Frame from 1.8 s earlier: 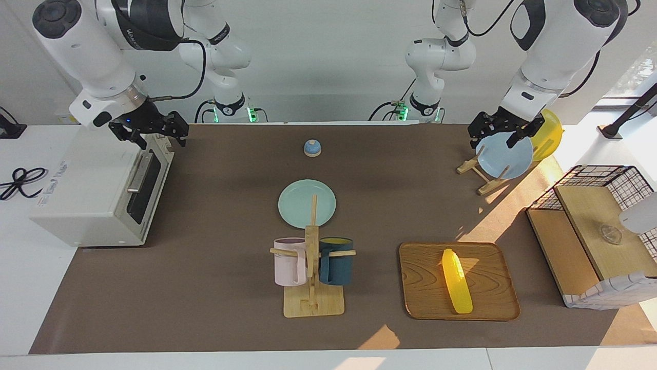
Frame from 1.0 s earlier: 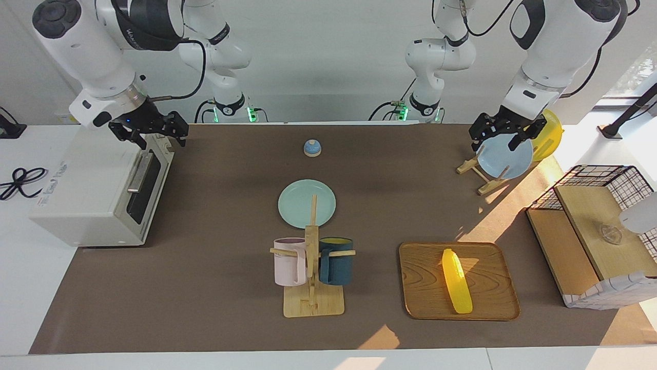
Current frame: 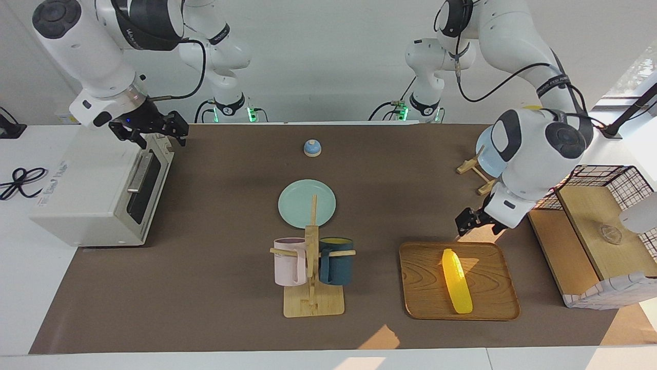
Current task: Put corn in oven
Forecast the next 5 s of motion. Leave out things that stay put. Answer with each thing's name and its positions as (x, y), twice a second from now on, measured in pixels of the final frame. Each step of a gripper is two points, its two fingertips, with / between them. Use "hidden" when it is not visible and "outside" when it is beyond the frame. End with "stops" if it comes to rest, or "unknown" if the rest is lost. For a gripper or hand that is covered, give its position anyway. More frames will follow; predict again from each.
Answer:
yellow corn cob: (457, 281) (457, 281) (457, 281) (457, 280) (449, 252) (414, 203) (356, 177) (317, 180) (301, 192) (298, 196) (298, 196)
oven door with glass window: (147, 187) (147, 187) (147, 187) (147, 187) (148, 187) (157, 190) (168, 196) (177, 202) stops
robot's left gripper: (463, 234)/(495, 233) (450, 277)/(481, 278) (445, 285)/(476, 288) (449, 287)/(468, 289) (450, 267)/(468, 268) (407, 201)/(425, 201) (343, 183)/(360, 184) (303, 188)/(319, 190) (291, 197)/(306, 198) (291, 199)/(315, 200) (350, 189)/(380, 190)
robot's right gripper: (145, 146)/(182, 144) (146, 143)/(175, 142) (147, 162)/(149, 162) (139, 169)/(139, 169) (142, 172)/(142, 172) (177, 187)/(178, 187) (201, 202)/(202, 202) (206, 203)/(207, 203) (215, 202)/(215, 202) (206, 200)/(225, 201) (231, 192)/(261, 192)

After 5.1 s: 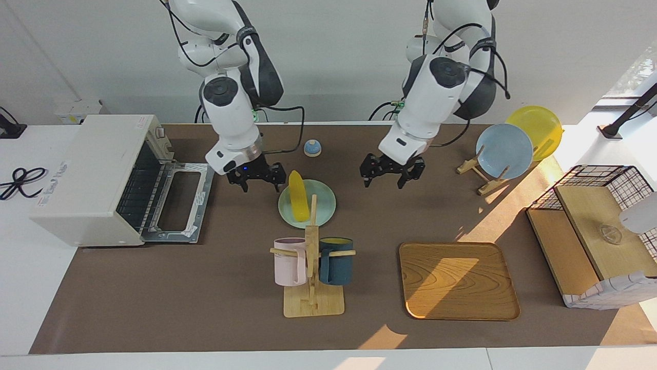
yellow corn cob: (298, 196) (298, 196) (298, 196) (296, 203) (273, 200) (213, 180) (154, 185) (141, 185) (140, 183) (145, 184) (149, 184)
light green plate: (307, 203) (307, 203) (307, 203) (301, 205) (279, 200) (218, 179) (158, 186) (143, 187) (141, 185) (145, 185) (148, 185)
robot's left gripper: (369, 186)/(400, 187) (456, 178)/(489, 179) (479, 155)/(514, 155) stops
robot's right gripper: (248, 191)/(278, 191) (311, 199)/(340, 200) (323, 213)/(339, 214) (328, 212)/(331, 213) (309, 199)/(309, 199) (247, 178)/(247, 178) (185, 184)/(186, 184) (171, 189)/(172, 189) (164, 187)/(174, 189) (176, 190)/(188, 192) (218, 201)/(218, 201)

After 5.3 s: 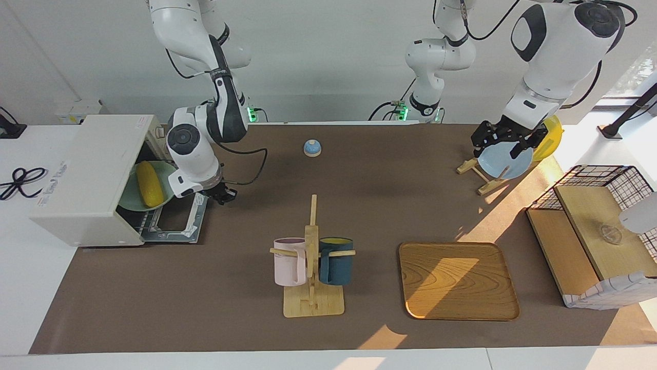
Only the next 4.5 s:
yellow corn cob: (149, 184) (149, 184) (147, 183) (132, 184) hidden hidden hidden hidden hidden hidden
light green plate: (148, 185) (148, 185) (146, 185) (130, 185) hidden hidden hidden hidden hidden hidden
oven door with glass window: (179, 202) (179, 202) (176, 201) (158, 192) (149, 188) stops
robot's right gripper: (222, 203)/(222, 203) (218, 201)/(219, 201) (209, 201)/(210, 201) (180, 178)/(181, 178) (149, 166)/(149, 166) (165, 158)/(170, 158) (153, 154)/(186, 154) (149, 143)/(186, 143) stops

